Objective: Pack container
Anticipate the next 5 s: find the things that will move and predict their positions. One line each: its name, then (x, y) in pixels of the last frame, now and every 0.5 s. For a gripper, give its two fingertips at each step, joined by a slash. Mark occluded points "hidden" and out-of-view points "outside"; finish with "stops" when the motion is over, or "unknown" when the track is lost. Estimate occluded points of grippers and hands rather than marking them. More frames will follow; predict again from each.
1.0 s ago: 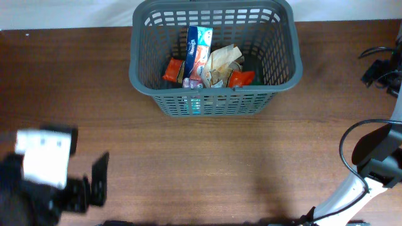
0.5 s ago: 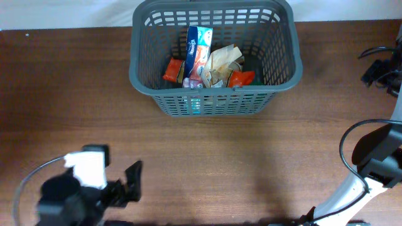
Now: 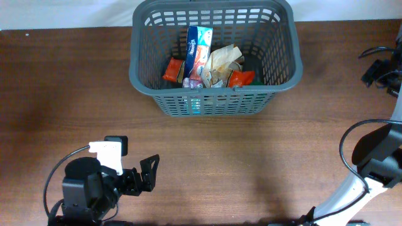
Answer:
robot's left gripper: (123, 156)/(156, 158) (132, 143)/(163, 152) (138, 143)/(168, 154) (135, 135)/(167, 149) (123, 132)/(158, 143) (125, 137)/(158, 146) (118, 137)/(152, 143) stops
robot's right gripper: (372, 87)/outside (372, 87)/outside (372, 87)/outside (372, 87)/outside (372, 87)/outside (372, 87)/outside (372, 87)/outside (372, 87)/outside (372, 87)/outside (373, 83)/outside (386, 23)/outside

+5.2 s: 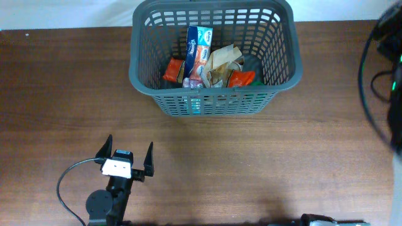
robot's right gripper: (396, 13)/outside (365, 84)/outside (341, 114)/(388, 113) (319, 120)/(363, 116) (309, 126)/(350, 123) (297, 127)/(334, 124) (286, 135)/(319, 133) stops

